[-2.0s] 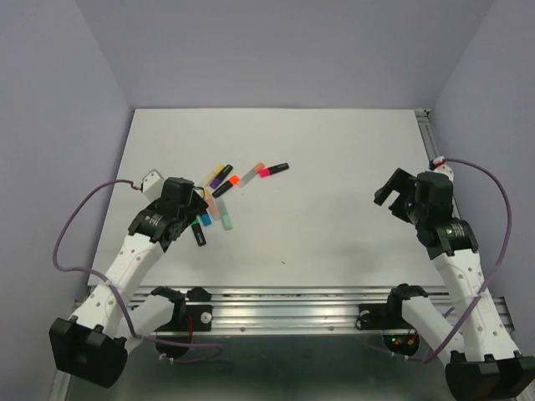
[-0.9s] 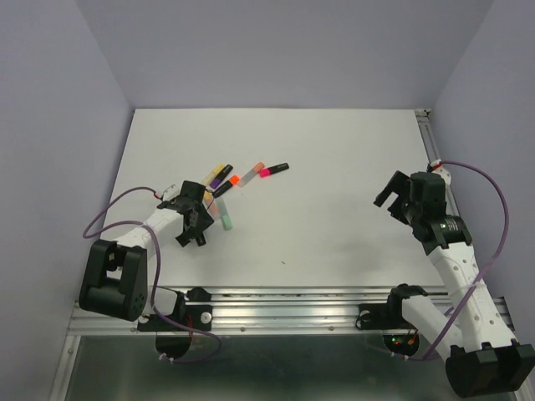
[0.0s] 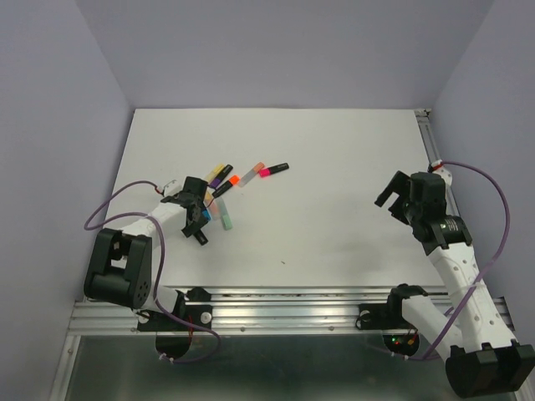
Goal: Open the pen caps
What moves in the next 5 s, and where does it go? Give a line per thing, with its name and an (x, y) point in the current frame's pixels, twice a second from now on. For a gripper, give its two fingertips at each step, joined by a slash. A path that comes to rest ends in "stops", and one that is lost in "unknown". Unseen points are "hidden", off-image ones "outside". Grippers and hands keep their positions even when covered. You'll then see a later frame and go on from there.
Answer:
black highlighter with green tip: (199, 235) (232, 216) (293, 226) (318, 219) (326, 217) (330, 216) (323, 224) (337, 192) (340, 179) (325, 196) (323, 204)
green pen cap: hidden (230, 199) (299, 207) (324, 201) hidden hidden (328, 210) (347, 177) (349, 164) (330, 180) (326, 186)
robot's left gripper: (192, 231)/(198, 227) (226, 211)/(234, 208) (295, 224)/(302, 227) (321, 207)/(329, 210) (331, 204)/(339, 207) (333, 207)/(340, 210) (323, 224)/(331, 226) (304, 268)/(304, 268) (304, 223)/(329, 234) (314, 198)/(332, 212) (330, 203)/(343, 217)
robot's right gripper: (381, 196)/(407, 212) (357, 197)/(380, 207) (340, 187)/(354, 192) (333, 193)/(346, 200) (331, 193)/(338, 197) (336, 194)/(338, 195) (330, 207)/(332, 208) (369, 150)/(372, 153) (344, 155)/(347, 156) (324, 177)/(325, 177) (320, 183)/(321, 183)

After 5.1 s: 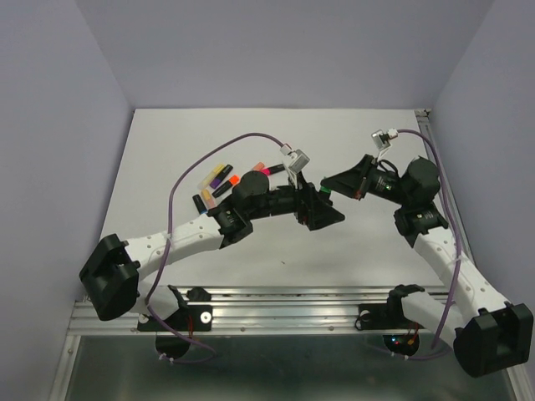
black highlighter with green tip: (322, 206) (318, 212) (304, 203) (301, 203) (307, 209) (308, 213) (308, 218) (305, 221) (293, 217) (293, 216) (298, 222)
green pen cap: (325, 188) (324, 193) (310, 187) (307, 187) (312, 193) (313, 197) (313, 200) (309, 203) (299, 202) (300, 202) (310, 208)
robot's left gripper: (333, 202)/(344, 215) (333, 207)/(335, 209) (315, 205)/(318, 207) (311, 209)/(313, 211) (318, 216)/(321, 218) (315, 216)/(323, 222) (316, 216)/(321, 219) (316, 218)/(319, 220) (298, 213)/(301, 215) (297, 216)/(299, 218) (303, 223)/(305, 225)
robot's right gripper: (321, 183)/(321, 182) (320, 184)/(320, 183) (309, 179)/(310, 178) (306, 184)/(306, 182) (309, 188)/(310, 187) (308, 191)/(309, 189) (309, 196)/(310, 195) (308, 198)/(309, 196) (298, 187)/(300, 185) (297, 192)/(298, 190) (301, 185)/(304, 181)

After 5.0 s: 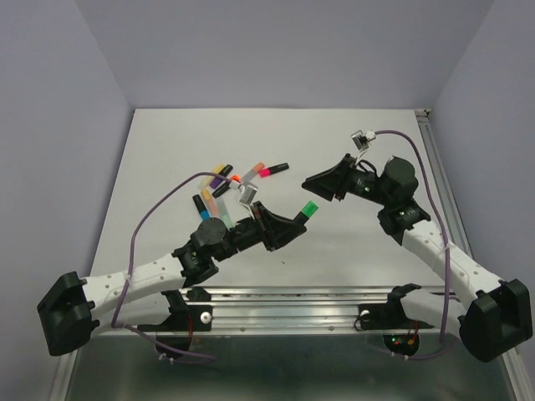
black highlighter with green tip: (298, 222) (298, 217) (295, 213) (294, 210) (296, 217) (297, 229) (297, 228) (295, 227) (293, 229) (287, 247) (272, 234)
green pen cap: (310, 209) (308, 203) (303, 199) (300, 196) (299, 196) hidden (298, 207) hidden hidden hidden hidden
robot's left gripper: (303, 223)/(305, 225) (303, 218)/(305, 220) (300, 211)/(302, 212) (299, 210)/(301, 210) (306, 219)/(309, 220) (304, 214)/(311, 216) (306, 213)/(309, 214) (301, 211)/(305, 212) (302, 211)/(305, 213) (297, 240)/(300, 242) (280, 220)/(284, 220)
robot's right gripper: (301, 185)/(305, 181) (299, 183)/(305, 177) (292, 188)/(295, 184) (291, 186)/(292, 185) (286, 194)/(287, 192) (282, 205)/(283, 204) (286, 194)/(288, 193) (285, 199)/(288, 196) (287, 197)/(287, 197) (317, 134)/(321, 134) (329, 154)/(332, 154)

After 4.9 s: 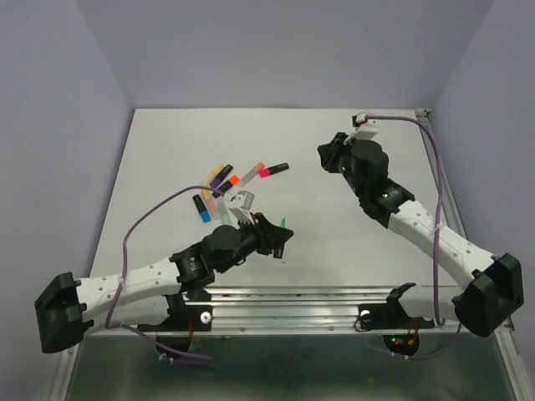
black highlighter with green tip: (280, 240) (242, 214) (230, 212) (204, 204) (171, 177) (167, 190) hidden hidden hidden hidden hidden
black highlighter with blue tip: (199, 204) (199, 204) hidden (199, 204) (199, 204) (199, 204) (199, 204) (198, 205) (196, 207) (194, 208) (206, 212)
blue pen cap: (205, 216) hidden hidden (205, 216) (205, 216) (205, 216) (205, 216) (205, 216) (205, 216) (202, 219) (215, 224)
robot's left gripper: (287, 229)/(291, 230) (244, 208)/(249, 206) (228, 207)/(233, 204) (199, 202)/(204, 198) (164, 177)/(168, 174) (161, 191)/(169, 185) (161, 195)/(182, 179) (184, 209)/(203, 195) (185, 213)/(203, 202) (190, 208)/(196, 204) (196, 206)/(202, 202)
robot's right gripper: (321, 145)/(325, 145) (337, 200)/(341, 201) (333, 203)/(349, 209) (337, 197)/(362, 204) (343, 198)/(369, 205) (344, 199)/(369, 206) (344, 199)/(369, 206) (344, 199)/(370, 206) (345, 199)/(371, 206) (345, 199)/(371, 206) (320, 218)/(340, 220)

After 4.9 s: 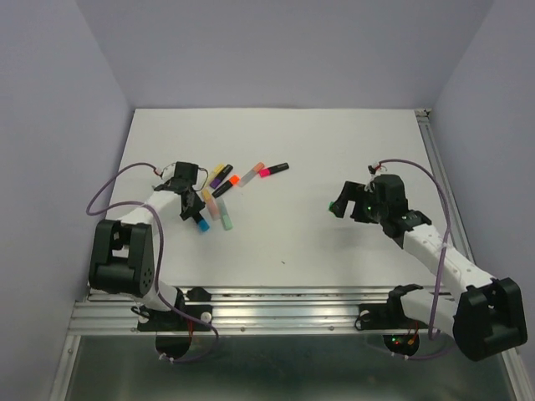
black highlighter with blue tip: (194, 214) (239, 207) (259, 207) (264, 207) (268, 206) (230, 182) (201, 194) (178, 196) (171, 186) stops
blue pen cap: (203, 226) (246, 221) (266, 220) hidden hidden (278, 254) hidden hidden hidden hidden (340, 210)
robot's left gripper: (191, 214)/(197, 209) (237, 200)/(243, 196) (256, 206)/(262, 201) (261, 207)/(268, 202) (260, 202)/(267, 197) (219, 177)/(224, 171) (192, 185)/(199, 181) (169, 195)/(175, 191) (162, 183)/(168, 179) (160, 184)/(169, 179) (162, 185)/(181, 174)
robot's right gripper: (329, 208)/(352, 212) (278, 241)/(293, 234) (257, 235)/(274, 226) (263, 228)/(269, 226) (264, 226)/(267, 225) (269, 266)/(271, 265) (310, 224)/(314, 224) (337, 220)/(341, 221) (343, 215)/(348, 216) (340, 214)/(352, 216) (334, 202)/(361, 208)

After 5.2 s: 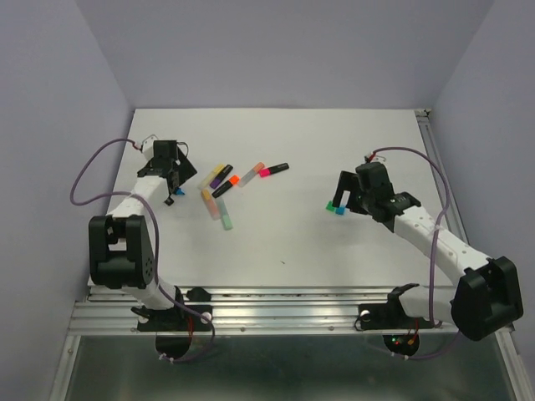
pastel orange highlighter: (210, 205) (210, 205) (210, 205) (205, 207) (205, 209) (239, 201) (286, 212) (303, 215) (310, 215) (314, 204) (323, 182)
robot's left gripper: (166, 189)/(188, 174) (192, 211)/(214, 197) (192, 217)/(213, 204) (196, 214)/(212, 206) (200, 212)/(207, 209) (222, 194)/(230, 192) (289, 226)/(296, 229) (303, 222)/(309, 224) (305, 220)/(312, 222) (302, 224)/(308, 226) (292, 267)/(292, 267)
robot's right gripper: (336, 199)/(363, 205) (338, 209)/(365, 215) (338, 209)/(365, 215) (338, 209)/(365, 215) (338, 211)/(364, 216) (312, 212)/(332, 214) (305, 202)/(321, 207) (308, 202)/(316, 205) (308, 202)/(311, 203) (308, 201)/(311, 202) (328, 160)/(331, 162)

